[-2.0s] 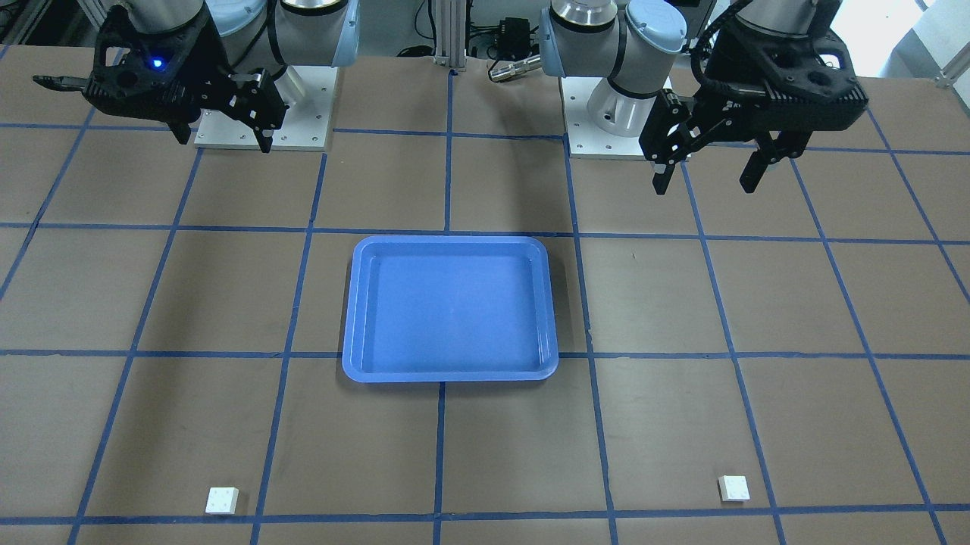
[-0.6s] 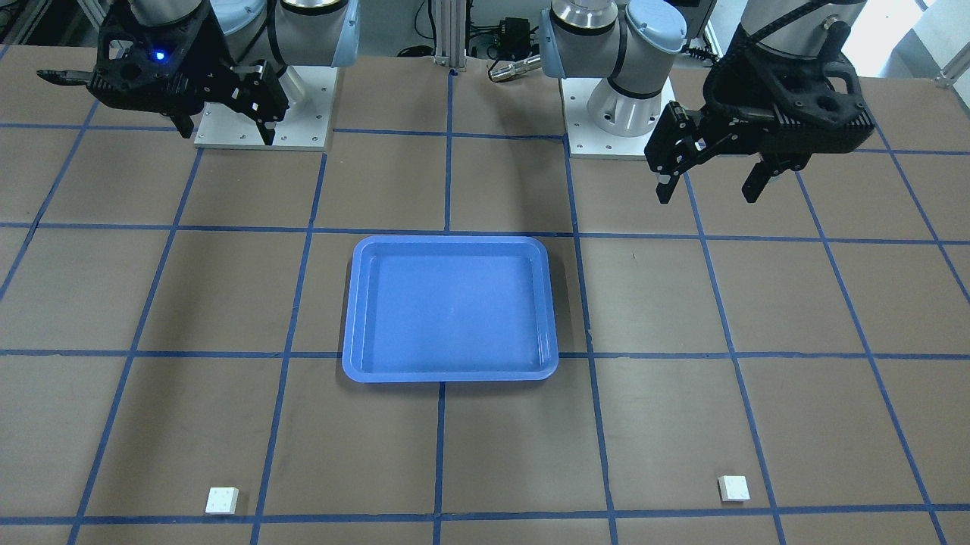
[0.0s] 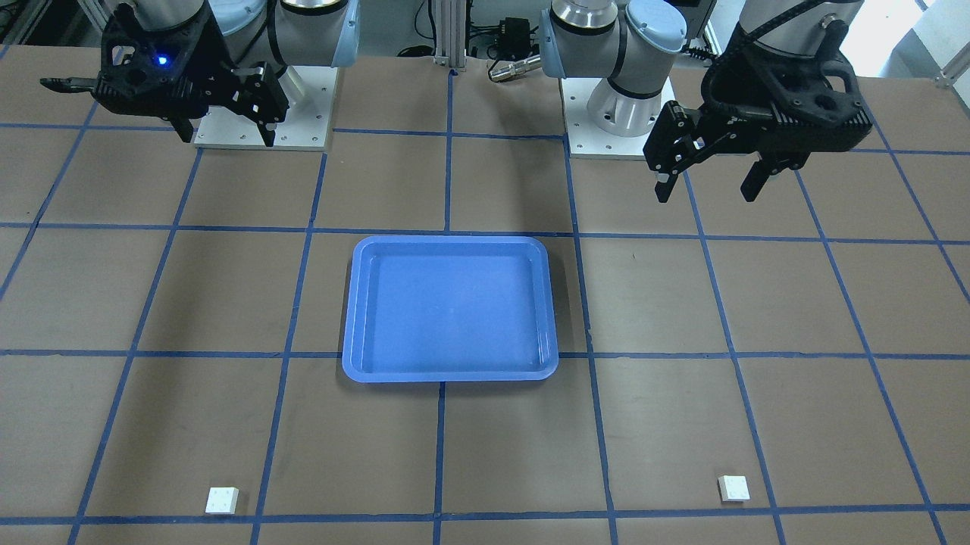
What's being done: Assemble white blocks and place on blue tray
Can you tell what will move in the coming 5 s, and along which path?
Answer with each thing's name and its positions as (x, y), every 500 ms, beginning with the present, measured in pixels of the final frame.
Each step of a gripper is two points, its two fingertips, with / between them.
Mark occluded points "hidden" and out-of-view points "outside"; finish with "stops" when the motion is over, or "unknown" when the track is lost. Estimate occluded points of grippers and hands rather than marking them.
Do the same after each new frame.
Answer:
robot's left gripper: (740, 199)/(662, 199) (740, 199)/(662, 198) (743, 202)/(664, 200) (755, 250)/(681, 252) (761, 353)/(695, 360) (769, 404)/(710, 412) (766, 449)/(708, 451) (768, 476)/(711, 479) (758, 480)/(704, 479) (751, 486)/(711, 482) (745, 489)/(723, 487)
robot's right gripper: (269, 143)/(194, 138) (266, 143)/(191, 140) (267, 143)/(192, 140) (268, 145)/(193, 142) (268, 154)/(193, 153) (244, 228)/(169, 249) (213, 328)/(140, 369) (193, 387)/(130, 442) (191, 422)/(137, 480) (194, 443)/(154, 507) (208, 457)/(171, 524)

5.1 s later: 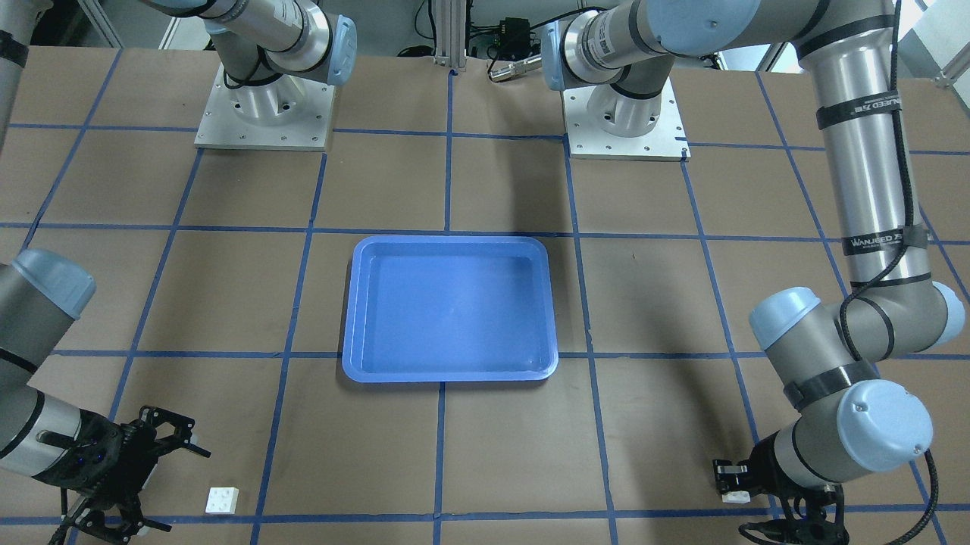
white block: (223, 501) (223, 501) (223, 501) (223, 501) (223, 501) (223, 501) (224, 496) (225, 490) (250, 451) (291, 388) (332, 338)
white block: (735, 490) (683, 457) (630, 424) (585, 395) hidden hidden hidden hidden hidden hidden hidden
robot's left gripper: (747, 491)/(725, 490) (725, 471)/(703, 472) (634, 417)/(611, 418) (537, 347)/(514, 349) (489, 324)/(467, 326) (478, 311)/(458, 312) (477, 310)/(457, 311) (477, 310)/(458, 311) (484, 309)/(451, 311) (496, 308)/(444, 311) (527, 321)/(476, 324)
robot's right gripper: (213, 459)/(178, 526) (221, 466)/(193, 531) (221, 455)/(202, 521) (217, 466)/(199, 533) (219, 466)/(202, 532) (223, 467)/(207, 530) (225, 483)/(217, 515) (223, 481)/(217, 508) (247, 440)/(241, 467) (294, 373)/(290, 398) (337, 321)/(333, 344)

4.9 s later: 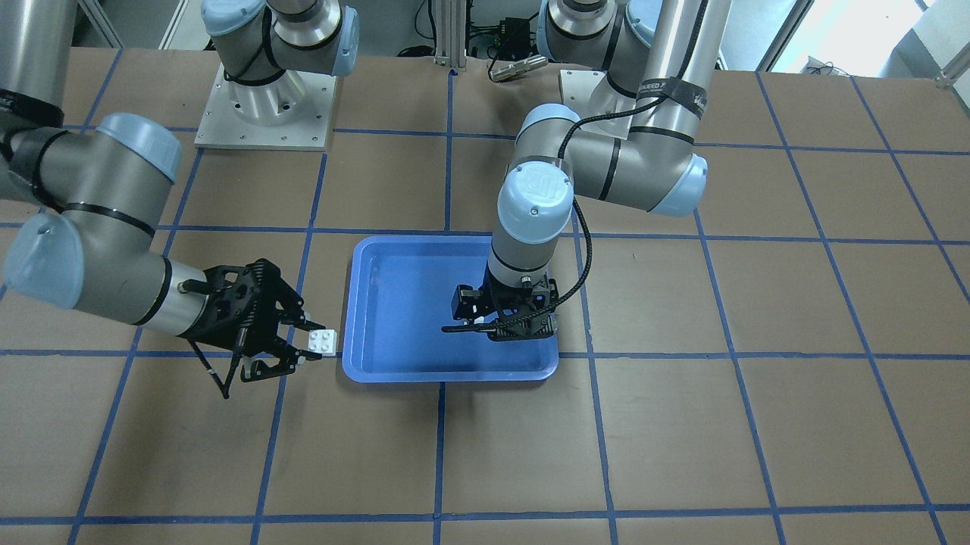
white block: (321, 342) (360, 329) (399, 315) (425, 308) (433, 311) (438, 313) (442, 315) (446, 316) (450, 316) stops
robot's left gripper: (522, 319)/(470, 323) (520, 317)/(477, 319) (507, 316)/(491, 315) (500, 316)/(495, 315) (499, 315)/(494, 315) (496, 314)/(490, 314) stops
robot's right gripper: (322, 332)/(319, 356) (376, 307)/(374, 328) (410, 297)/(408, 316) (426, 301)/(424, 319) (434, 304)/(433, 323) (443, 305)/(442, 323) (443, 307)/(442, 325) (444, 311)/(443, 329) (449, 310)/(448, 328) (451, 309)/(449, 327) (455, 304)/(452, 326)

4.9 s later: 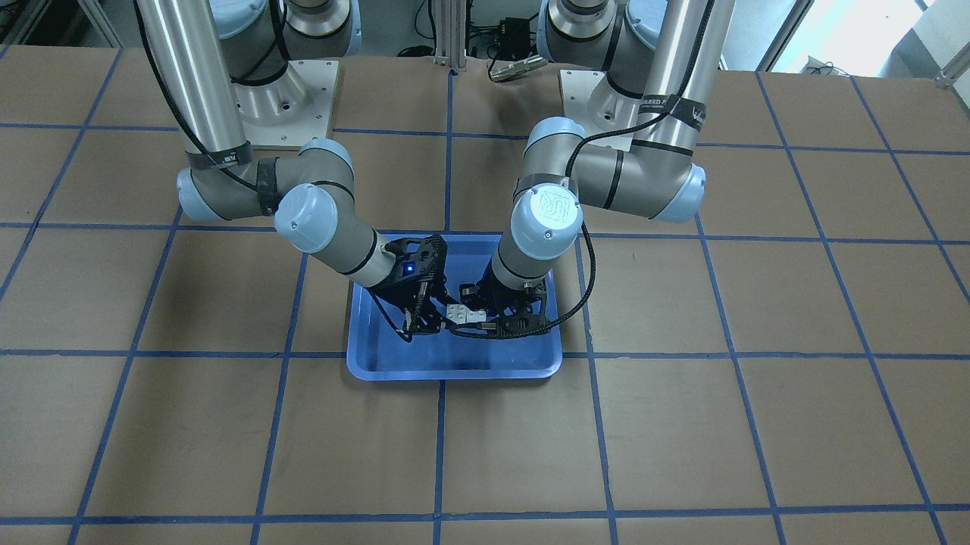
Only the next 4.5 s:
robot's left gripper: (491, 311)/(486, 311) (491, 311)/(485, 311) (491, 312)/(486, 312) (498, 315)/(492, 315) (543, 313)/(533, 313) (616, 278)/(604, 279) (648, 242)/(635, 243) (683, 238)/(640, 240) (706, 242)/(635, 246) (708, 228)/(635, 231)
robot's right gripper: (455, 306)/(452, 325) (453, 292)/(446, 335) (450, 296)/(440, 343) (441, 306)/(422, 355) (390, 303)/(346, 352) (292, 273)/(221, 293) (276, 207)/(204, 204) (280, 198)/(211, 191) (275, 184)/(206, 175) (260, 183)/(190, 167)

